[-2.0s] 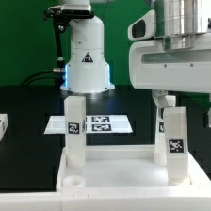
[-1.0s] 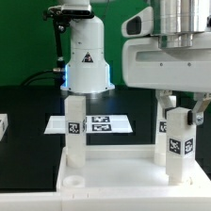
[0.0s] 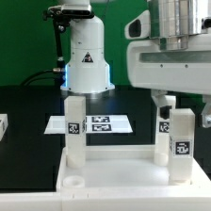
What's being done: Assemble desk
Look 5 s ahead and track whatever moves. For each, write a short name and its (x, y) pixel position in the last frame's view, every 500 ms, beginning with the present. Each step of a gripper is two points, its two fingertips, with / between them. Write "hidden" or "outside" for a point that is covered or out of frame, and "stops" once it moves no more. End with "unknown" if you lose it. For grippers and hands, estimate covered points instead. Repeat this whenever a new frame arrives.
gripper: (170, 119)/(200, 124) (159, 120)/(205, 122) (169, 120)/(198, 122) (179, 119)/(192, 124) (183, 120)/(188, 124) (167, 121)/(203, 128) (164, 124)/(209, 126) (175, 122)/(192, 126) (182, 122)/(185, 127) (173, 123)/(192, 127) (161, 124)/(205, 128)

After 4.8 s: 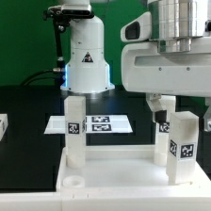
gripper: (164, 123)/(202, 128) (164, 125)/(209, 125) (174, 124)/(195, 125) (179, 122)/(193, 126) (185, 122)/(191, 127) (187, 122)/(190, 128) (171, 120)/(204, 130) (162, 122)/(206, 128) (174, 123)/(191, 127) (177, 123)/(183, 128) (180, 124)/(177, 129)

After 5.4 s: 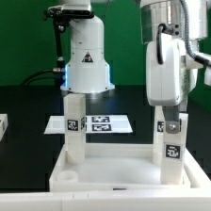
gripper: (179, 124)/(176, 130) (162, 93)/(163, 96) (160, 94)/(163, 97) (107, 79)/(125, 76) (99, 80)/(130, 76) (51, 61)/(91, 53) (41, 66)/(83, 60) (29, 71)/(68, 65) outside/(34, 87) outside/(30, 91) outside/(12, 111)

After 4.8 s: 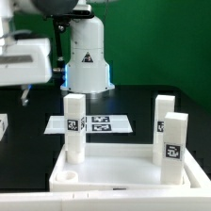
white desk leg with markers: (1, 126) (1, 126) (1, 126) (6, 126) (17, 125) (29, 124) (40, 123) (38, 124) (36, 126) (36, 128) (36, 128)
gripper: outside/(13, 110) outside/(11, 112) outside/(10, 126) outside/(7, 127) (18, 125)/(31, 123) (16, 125)/(27, 122) (41, 125)/(46, 120) (41, 124)/(40, 118) (42, 125)/(35, 119) (42, 125)/(28, 119) (36, 121)/(19, 108)

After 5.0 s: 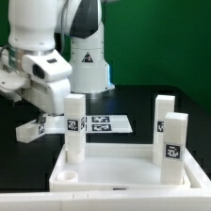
white desk leg with markers: (36, 128) (36, 128) (36, 128) (36, 128) (36, 128) (36, 128) (36, 128) (36, 128) (36, 128) (37, 125) (37, 118)
gripper: (36, 121)/(19, 108) (27, 121)/(22, 106) (16, 119)/(33, 108) (12, 120)/(40, 112) (11, 122)/(42, 122) (11, 122)/(40, 125) (13, 118)/(38, 122) (17, 122)/(39, 127) (17, 125)/(38, 130) (23, 126)/(33, 129) (23, 112)/(33, 114)

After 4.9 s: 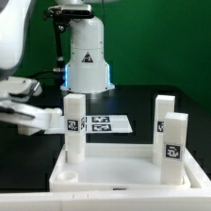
white desk leg with markers: (174, 149) (174, 149) (174, 149) (174, 149) (174, 149) (174, 149) (174, 149) (174, 149) (173, 149) (171, 149) (169, 148)
white desk leg with markers: (38, 121) (30, 106) (29, 101) (28, 96) (49, 103) (64, 112) (69, 121) (68, 130) (66, 138) (61, 141) (56, 143)
gripper: (24, 119)/(34, 121) (17, 98)/(28, 98) (4, 86)/(19, 85) (18, 73)/(36, 72) (39, 72)/(58, 71) (63, 92)/(81, 91) (61, 98)/(79, 98) (59, 105)/(78, 106) (59, 113)/(77, 114) (56, 117)/(74, 118) (45, 117)/(86, 119)

